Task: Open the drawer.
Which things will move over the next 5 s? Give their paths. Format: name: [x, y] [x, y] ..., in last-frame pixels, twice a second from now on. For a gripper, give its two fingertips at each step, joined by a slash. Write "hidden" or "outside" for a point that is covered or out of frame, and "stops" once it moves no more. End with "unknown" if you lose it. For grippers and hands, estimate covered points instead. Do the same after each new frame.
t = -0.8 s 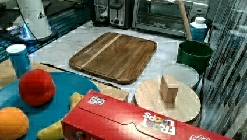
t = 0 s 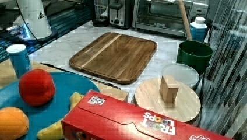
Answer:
black robot gripper: outside outside [105, 24]/[116, 20] [84, 38]/[100, 31] [79, 52]/[97, 44] [83, 64]/[99, 55] [85, 73]/[101, 63] [85, 76]/[101, 66] [85, 78]/[101, 70] [80, 78]/[98, 71] [75, 78]/[95, 72]

